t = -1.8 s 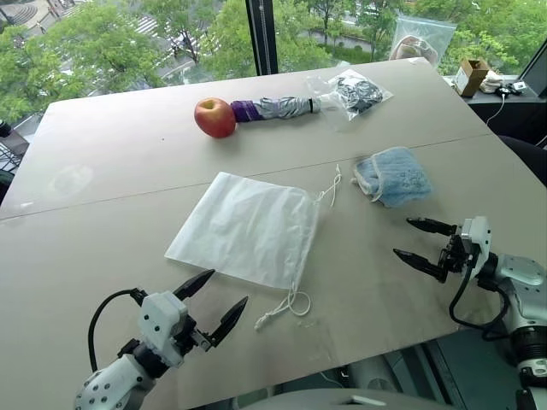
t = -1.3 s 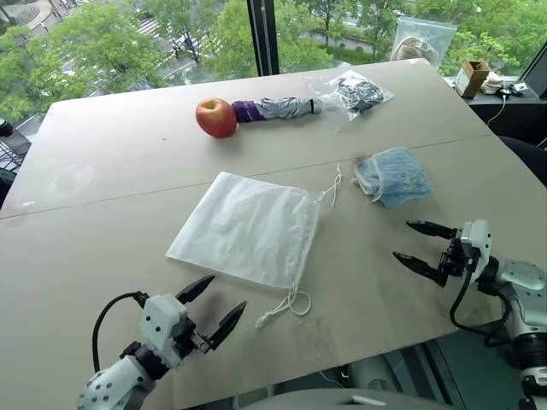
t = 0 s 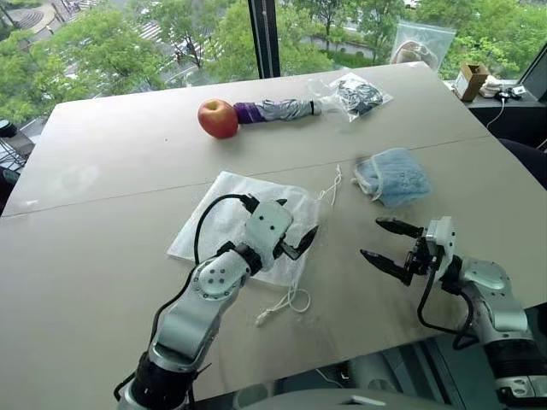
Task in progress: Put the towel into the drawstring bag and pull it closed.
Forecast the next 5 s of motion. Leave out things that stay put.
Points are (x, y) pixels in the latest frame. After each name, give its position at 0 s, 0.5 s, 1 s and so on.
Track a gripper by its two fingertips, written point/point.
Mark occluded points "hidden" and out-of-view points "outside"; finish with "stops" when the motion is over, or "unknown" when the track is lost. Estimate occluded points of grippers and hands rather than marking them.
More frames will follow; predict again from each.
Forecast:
white drawstring bag: (249, 229) (241, 225) (232, 220) (222, 213) (214, 204) (208, 196) (211, 192) (213, 188) (217, 183) (220, 179) (224, 174)
folded blue towel: (394, 177) (394, 177) (394, 177) (394, 177) (394, 177) (392, 177) (381, 177) (370, 178) (349, 181) (318, 188) (286, 196)
left gripper: (287, 200)/(319, 225) (274, 217)/(299, 238) (262, 235)/(279, 250) (240, 231)/(248, 239) (223, 217)/(227, 221) (209, 197)/(214, 202) (211, 190)/(216, 193) (213, 182)/(218, 184) (220, 180)/(224, 182) (229, 181)/(234, 183) (239, 182)/(244, 184)
right gripper: (375, 220)/(360, 249) (379, 221)/(364, 251) (382, 222)/(368, 252) (381, 219)/(368, 249) (382, 207)/(367, 237) (396, 180)/(373, 204) (386, 182)/(372, 197) (377, 184)/(372, 190) (356, 186)/(352, 190) (325, 192)/(321, 195) (294, 198)/(291, 201)

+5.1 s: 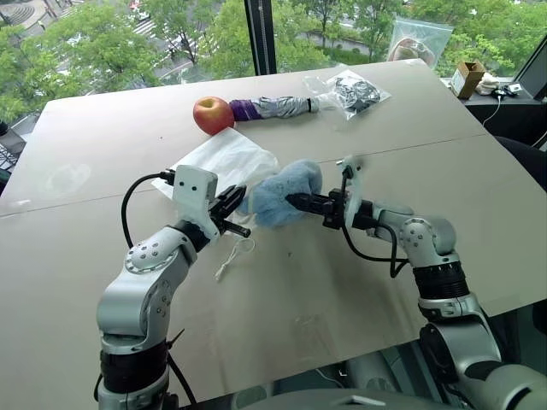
white drawstring bag: (223, 174) (221, 180) (221, 182) (219, 183) (227, 184) (232, 184) (229, 177) (227, 147) (231, 153) (245, 171) (249, 182)
folded blue towel: (283, 194) (271, 207) (281, 196) (284, 192) (286, 196) (283, 200) (274, 193) (258, 155) (255, 159) (263, 176) (262, 180)
left gripper: (241, 184)/(246, 186) (248, 185)/(253, 187) (257, 189)/(262, 190) (261, 190)/(265, 191) (259, 187)/(264, 188) (260, 186)/(265, 187) (263, 184)/(267, 185) (275, 182)/(279, 184) (272, 182)/(276, 185) (274, 171)/(278, 173) (261, 162)/(266, 165)
right gripper: (289, 196)/(285, 198) (261, 207)/(257, 210) (271, 193)/(268, 196) (284, 180)/(277, 187) (313, 172)/(298, 189) (298, 185)/(289, 195) (274, 191)/(271, 194) (266, 160)/(263, 163) (260, 163)/(257, 167) (277, 173)/(273, 177) (300, 172)/(291, 185)

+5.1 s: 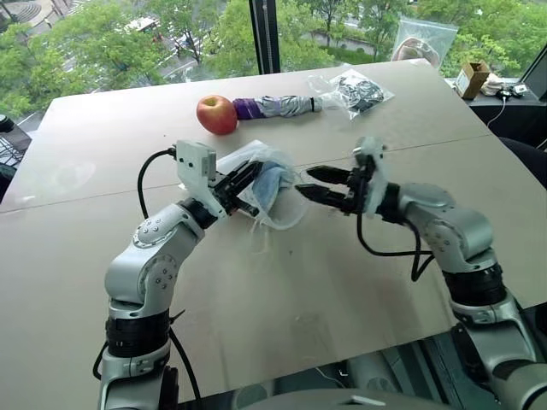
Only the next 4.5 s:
white drawstring bag: (249, 184) (252, 185) (254, 185) (260, 185) (261, 185) (259, 185) (275, 161) (289, 156) (285, 168) (282, 180)
folded blue towel: (262, 180) (263, 183) (265, 184) (269, 182) (269, 182) (269, 182) (280, 159) (290, 156) (287, 170) (284, 183)
left gripper: (258, 161)/(262, 163) (259, 163)/(263, 166) (261, 166)/(265, 168) (243, 151)/(263, 160) (264, 222)/(280, 234) (268, 232)/(275, 236) (179, 185)/(184, 186) (155, 169)/(164, 174) (177, 200)/(193, 212) (200, 230)/(222, 250)
right gripper: (305, 171)/(294, 186) (324, 195)/(312, 210) (323, 194)/(320, 196) (347, 155)/(344, 158) (343, 153)/(340, 157) (345, 152)/(342, 156) (388, 130)/(385, 133) (406, 139)/(401, 145) (397, 169)/(388, 183) (388, 199)/(375, 220)

